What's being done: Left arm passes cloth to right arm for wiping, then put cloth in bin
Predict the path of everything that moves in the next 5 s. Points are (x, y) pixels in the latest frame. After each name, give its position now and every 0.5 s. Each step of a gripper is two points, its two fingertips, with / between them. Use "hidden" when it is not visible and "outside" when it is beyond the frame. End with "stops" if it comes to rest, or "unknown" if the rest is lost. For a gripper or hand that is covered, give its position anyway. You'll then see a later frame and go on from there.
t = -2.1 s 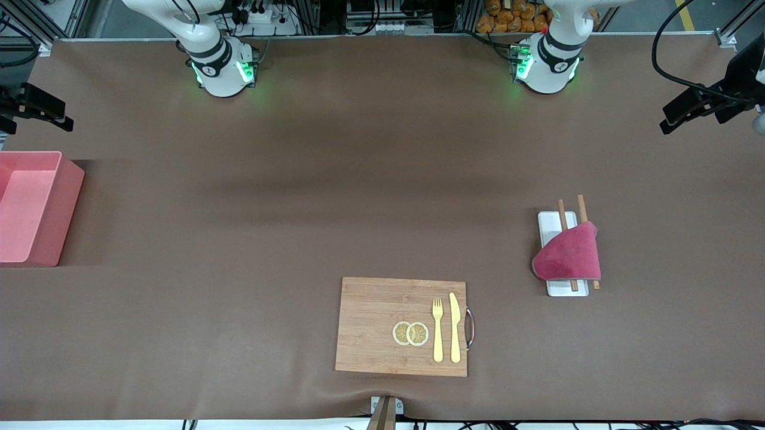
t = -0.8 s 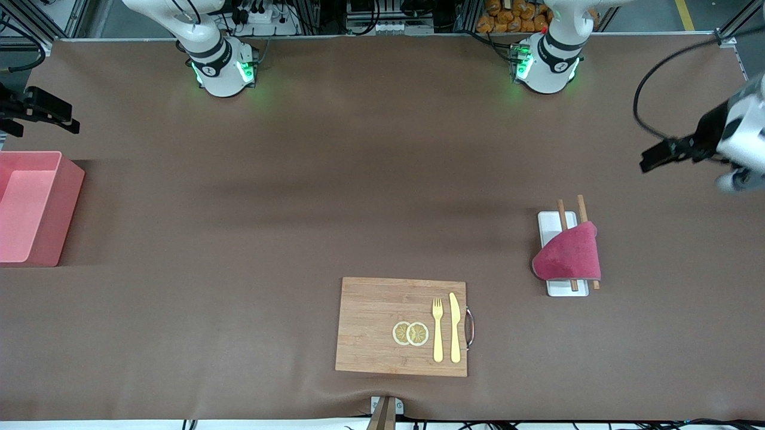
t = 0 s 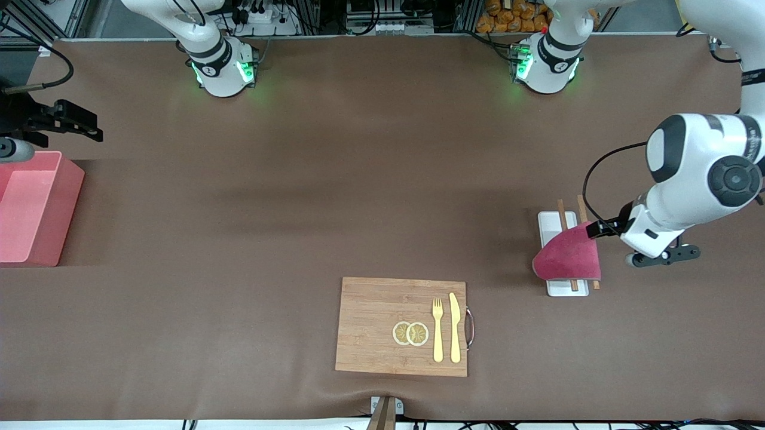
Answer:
pink cloth: (569, 254) (569, 254) (569, 254) (569, 255) (569, 256) (552, 255) (486, 239) (397, 219) (363, 222) (335, 229) (323, 232)
robot's left gripper: (593, 235)/(627, 230) (584, 239)/(608, 235) (583, 241)/(600, 238) (586, 241)/(595, 240) (590, 242)/(591, 241) (570, 240)/(571, 240) (484, 214)/(485, 214) (395, 199)/(397, 199) (329, 202)/(330, 201) (315, 216)/(316, 215) (315, 218)/(315, 217)
robot's right gripper: (50, 142)/(101, 137) (59, 151)/(107, 145) (82, 157)/(130, 149) (91, 159)/(138, 150) (106, 164)/(152, 154) (116, 167)/(161, 156) (145, 194)/(186, 183) (163, 235)/(199, 231) (185, 257)/(217, 262) (244, 249)/(262, 273) (258, 220)/(271, 253)

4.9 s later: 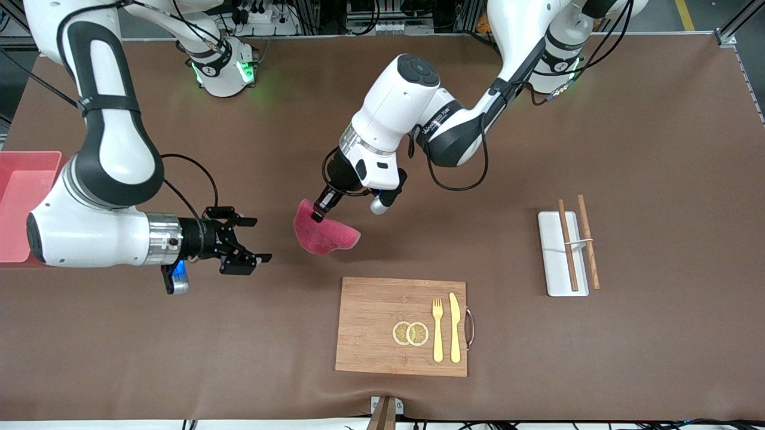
pink cloth: (323, 232) (323, 232) (324, 231) (323, 229) (298, 237) (248, 247) (179, 268) (97, 261) (56, 251) (105, 258) (188, 270)
robot's left gripper: (315, 218)/(315, 217) (314, 218)/(315, 217) (314, 218)/(315, 218) (314, 222)/(318, 217) (336, 242)/(353, 217) (452, 265)/(478, 238) (567, 254)/(603, 232) (638, 226)/(681, 210) (669, 196)/(717, 183) (674, 184)/(722, 170) (672, 182)/(720, 168)
robot's right gripper: (257, 223)/(271, 256) (267, 217)/(277, 252) (311, 214)/(323, 246) (321, 225)/(325, 233) (291, 241)/(292, 242) (237, 251)/(238, 252) (167, 271)/(168, 271) (76, 263)/(77, 264) (33, 250)/(35, 251) (68, 253)/(70, 254) (167, 274)/(168, 275)

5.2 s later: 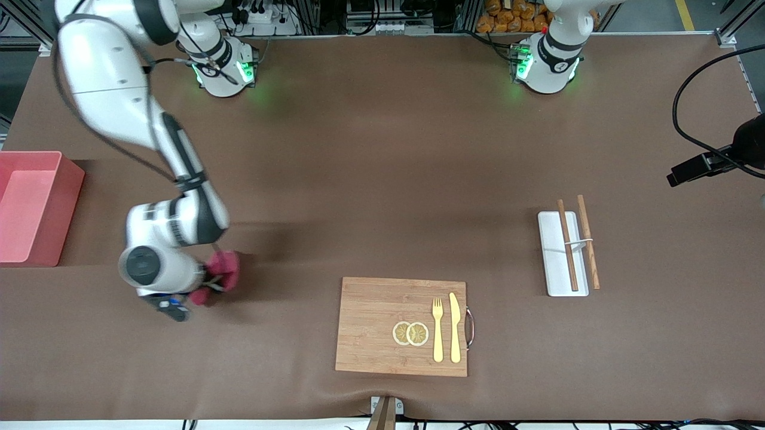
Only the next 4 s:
pink cloth: (218, 275) (212, 266) (136, 241) (31, 206) (8, 195) (16, 209) (21, 220) stops
robot's left gripper: (672, 182)/(719, 168) (671, 178)/(719, 164) (670, 169)/(720, 158) (671, 158)/(722, 148) (668, 154)/(719, 145) (668, 155)/(718, 145) (668, 155)/(719, 145) (652, 147)/(702, 145) (652, 136)/(703, 133)
robot's right gripper: (208, 279)/(210, 279) (241, 274)/(242, 275) (123, 247)/(124, 248) outside/(1, 208) outside outside outside outside/(21, 217) outside/(35, 189)

